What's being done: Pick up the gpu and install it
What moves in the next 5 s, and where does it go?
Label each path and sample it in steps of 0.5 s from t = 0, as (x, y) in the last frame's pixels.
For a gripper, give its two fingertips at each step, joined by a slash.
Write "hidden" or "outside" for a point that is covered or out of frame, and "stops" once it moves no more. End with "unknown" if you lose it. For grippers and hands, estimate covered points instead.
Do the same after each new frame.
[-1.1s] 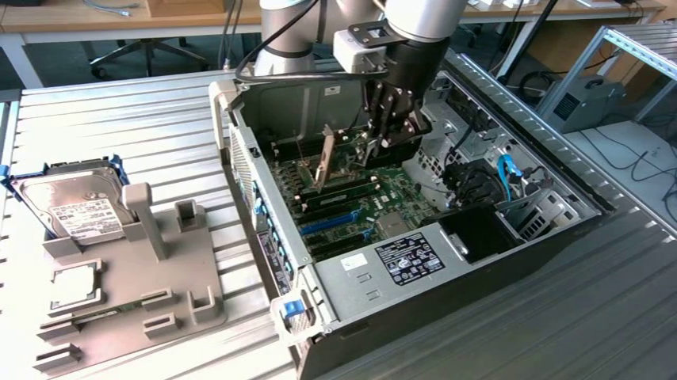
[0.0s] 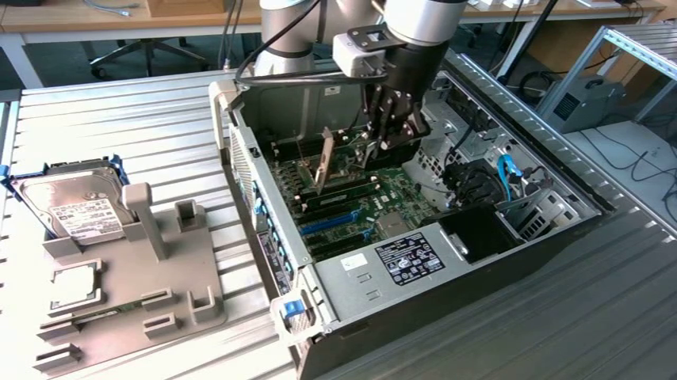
graphics card with metal bracket: (369, 151) (369, 151) (368, 152) (368, 154) (368, 155) (368, 156) (367, 157) (366, 160) (365, 163) stops
gripper: (374, 146)/(380, 154) (374, 147)/(379, 155) (373, 148)/(379, 156) (373, 149)/(378, 157) (373, 150)/(378, 158) (372, 151)/(377, 159) (372, 152)/(377, 159) (370, 154)/(376, 162) (369, 159)/(375, 166) stops

